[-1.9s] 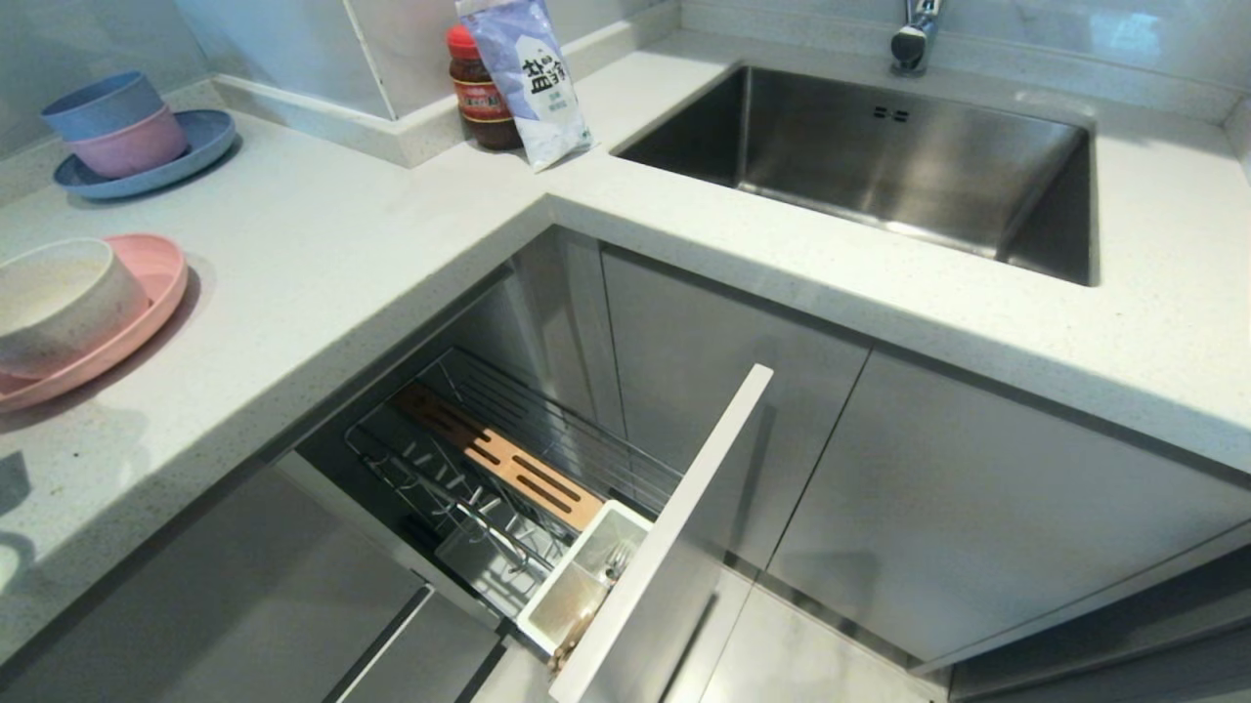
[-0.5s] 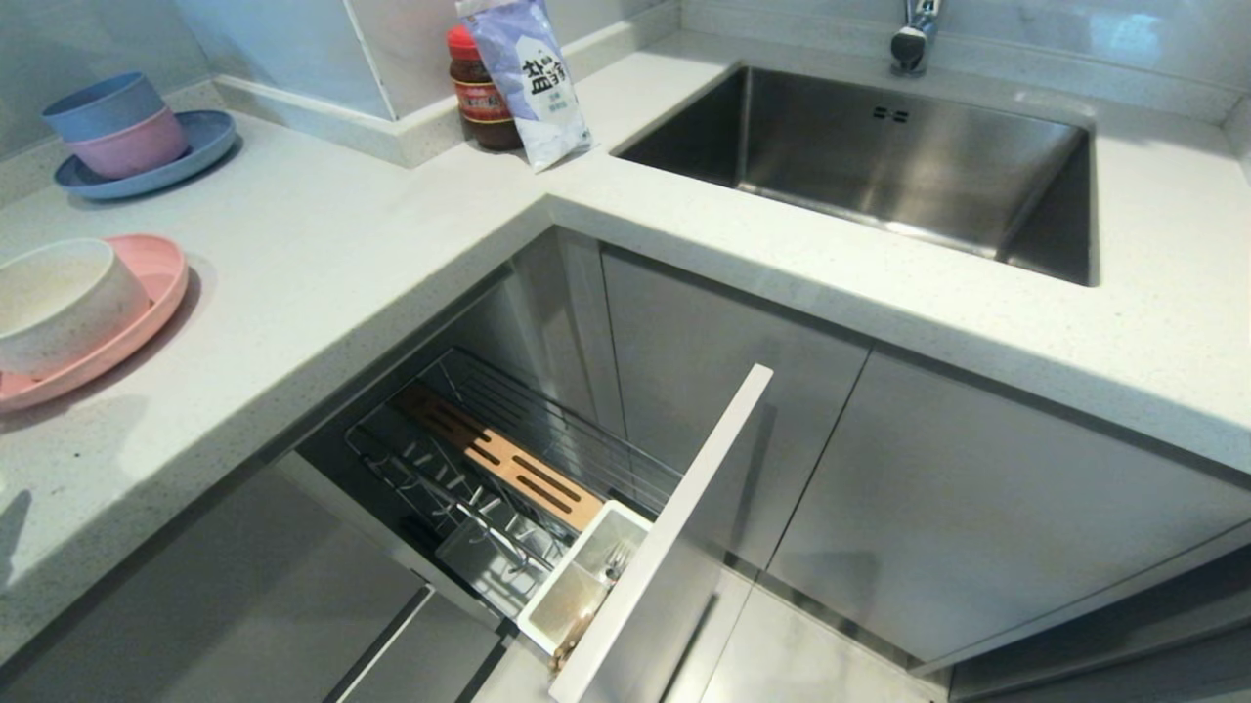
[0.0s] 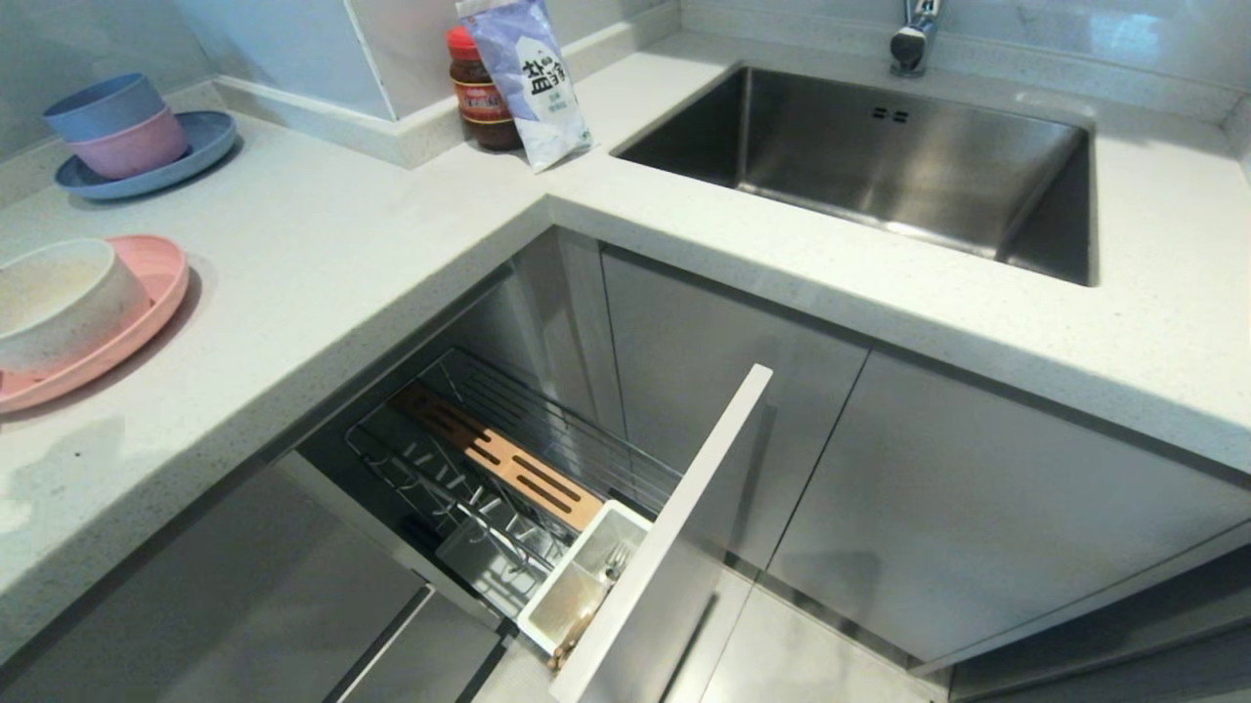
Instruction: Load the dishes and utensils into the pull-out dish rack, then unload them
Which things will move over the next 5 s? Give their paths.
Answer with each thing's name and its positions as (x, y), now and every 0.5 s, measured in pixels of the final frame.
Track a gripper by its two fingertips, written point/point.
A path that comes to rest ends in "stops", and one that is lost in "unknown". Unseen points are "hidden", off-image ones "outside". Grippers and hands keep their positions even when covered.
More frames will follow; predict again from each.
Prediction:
robot's left gripper: outside outside outside (230, 94)/(231, 92) (482, 332)/(484, 331) (511, 481)/(513, 481) (536, 569)/(538, 568) (554, 611)/(556, 611) (550, 624)/(566, 621) (521, 630)/(596, 616) (481, 642)/(582, 635)

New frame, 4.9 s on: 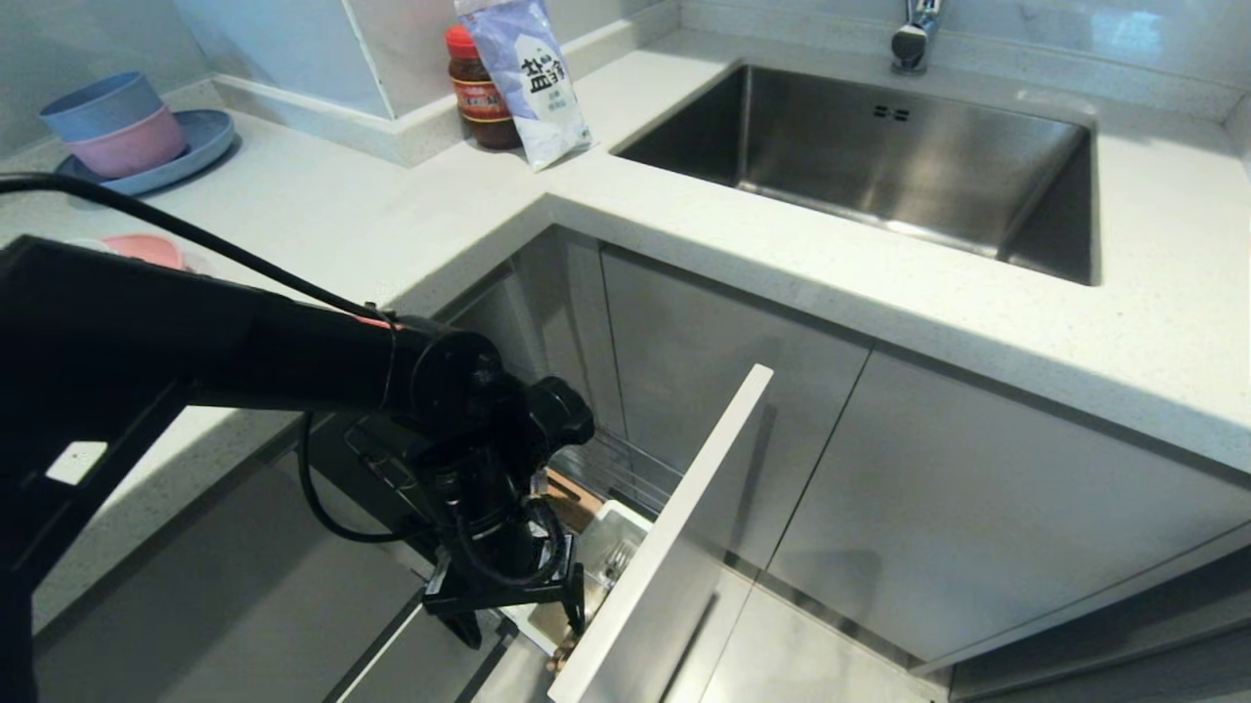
wooden chopstick: (575, 635) (575, 635) (569, 629) (553, 615) stops
robot's left gripper: (484, 640)/(582, 632) (469, 653)/(577, 650) (448, 642)/(560, 643) (416, 639)/(529, 648) (407, 655)/(518, 672) (406, 672)/(515, 695) (420, 676)/(507, 694) (472, 688)/(474, 689) (481, 697)/(483, 698) (464, 686)/(467, 686) (411, 642)/(486, 655)

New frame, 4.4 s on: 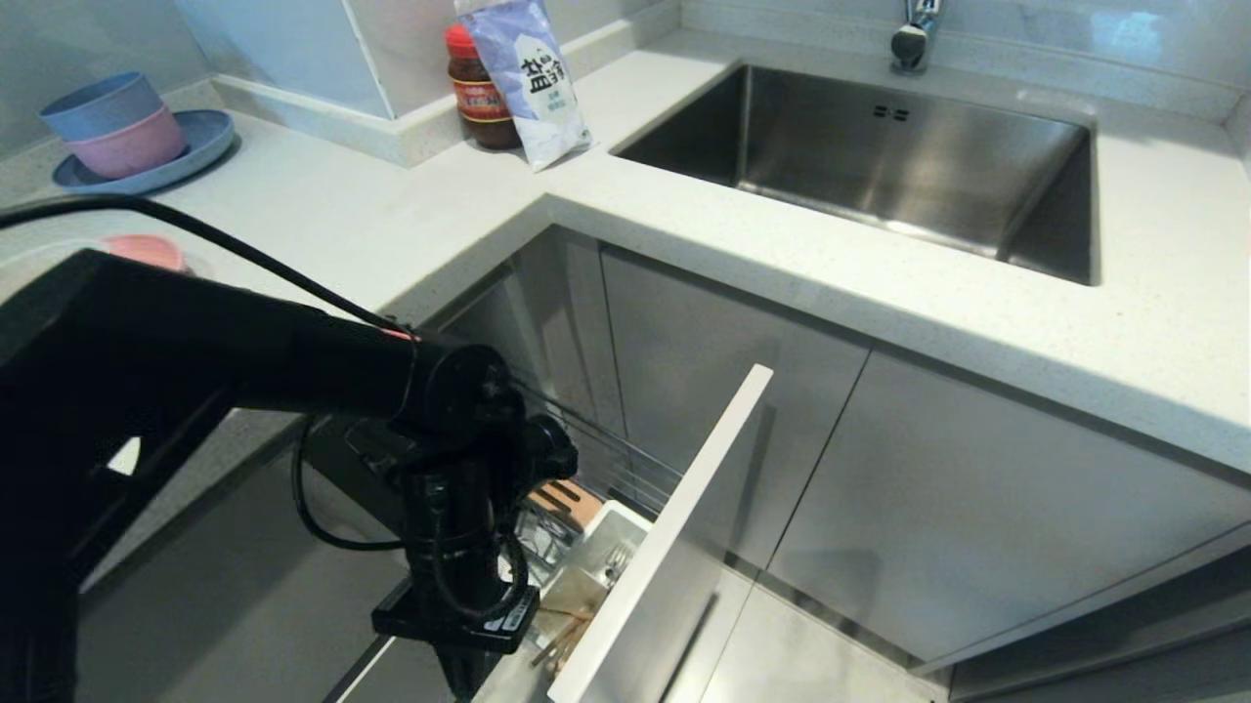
robot's left gripper: (470, 692)/(472, 693) (415, 649)/(481, 660) (418, 636)/(511, 653) (428, 644)/(526, 665) (419, 659)/(520, 684) (427, 668)/(527, 694) (474, 672)/(500, 678) (516, 674)/(518, 674) (485, 679)/(487, 679) (458, 653)/(479, 657) (439, 637)/(515, 648)

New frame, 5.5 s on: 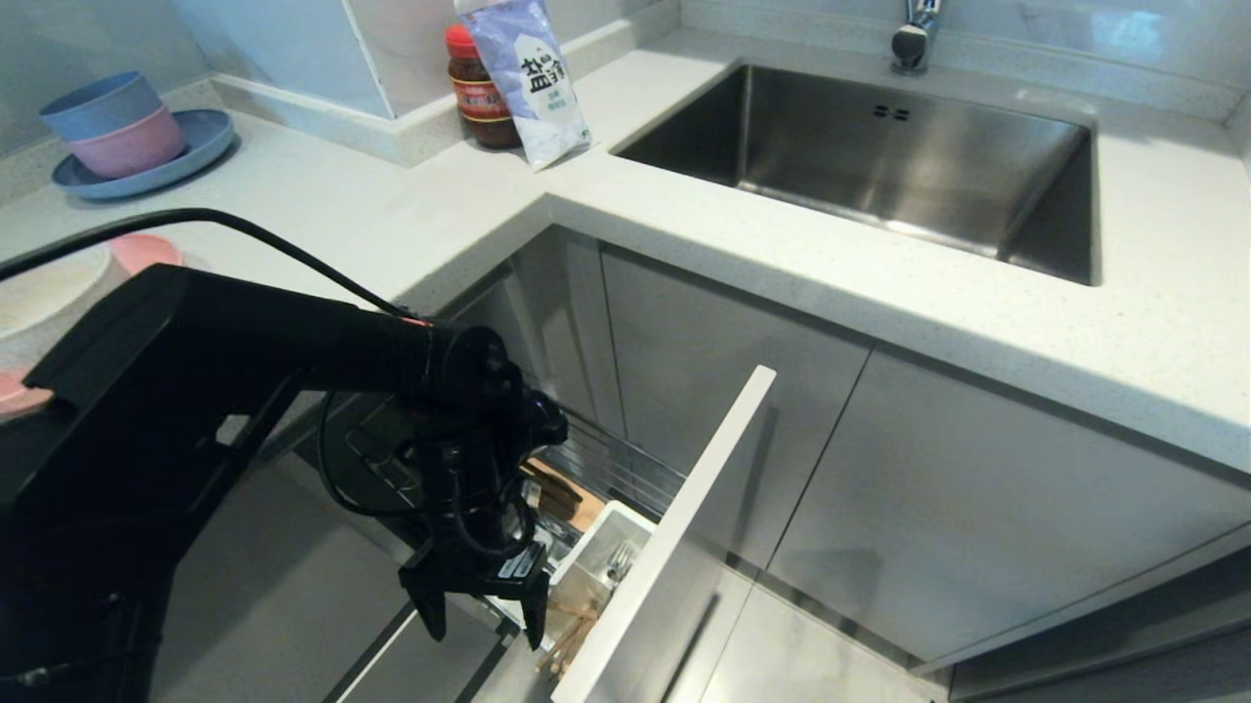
wooden chopstick: (551, 607) (551, 607) (551, 607) (551, 607) (551, 609) (547, 613) (541, 618) (530, 624) (507, 622) (481, 617) (443, 615)
robot's left gripper: (446, 635)/(537, 648) (445, 642)/(543, 657) (432, 655)/(534, 674) (439, 655)/(540, 674) (466, 658)/(525, 668) (506, 663)/(516, 665) (500, 671)/(508, 672) (478, 664)/(486, 666) (463, 661)/(471, 663) (424, 689)/(433, 692) (395, 700)/outside

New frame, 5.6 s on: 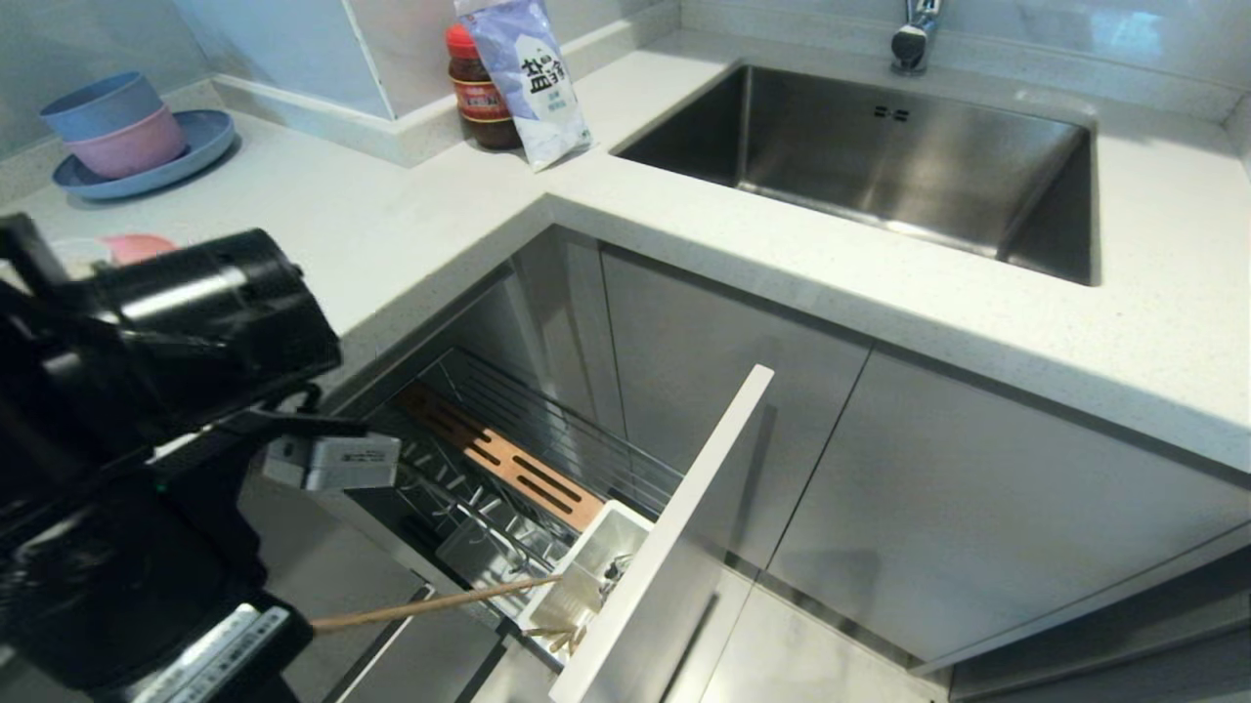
wooden chopstick: (397, 613) (268, 460) (139, 308) hidden hidden hidden hidden hidden hidden hidden hidden
robot's left gripper: outside (169, 689)/(175, 697) outside outside outside outside outside outside outside outside outside

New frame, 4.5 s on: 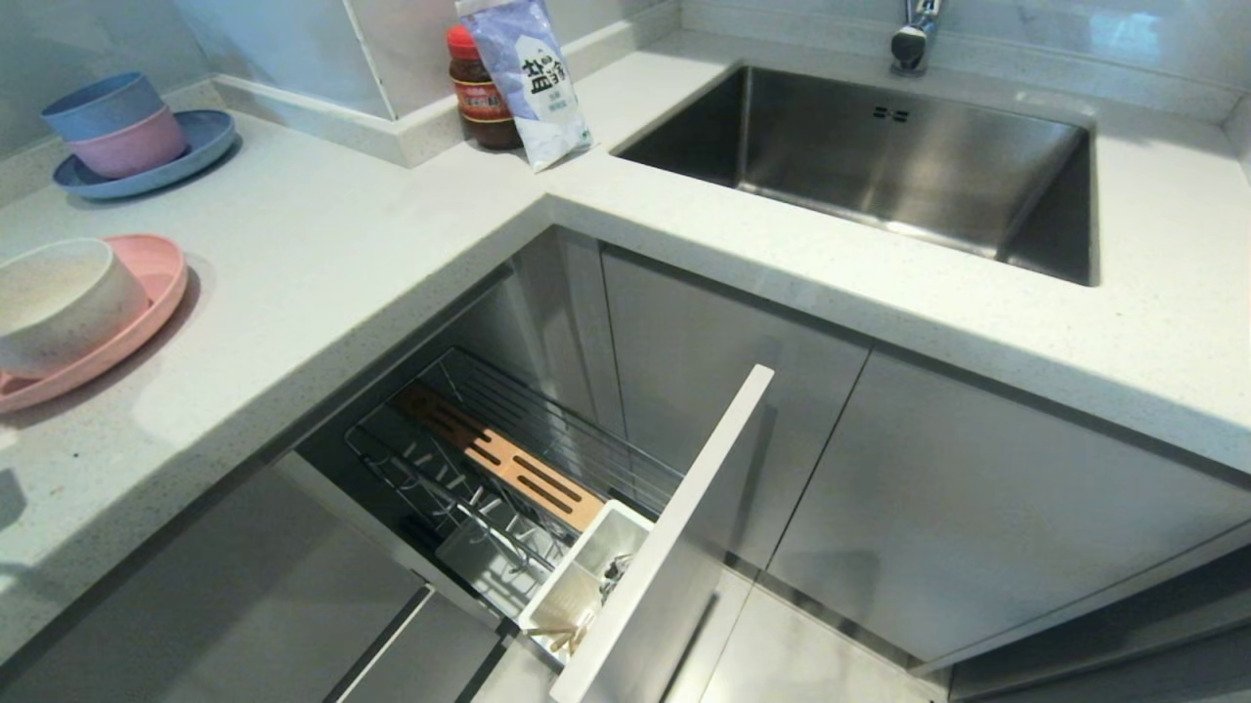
robot's left gripper: outside outside outside (9, 413)/(14, 405) outside/(2, 407) outside outside outside stops

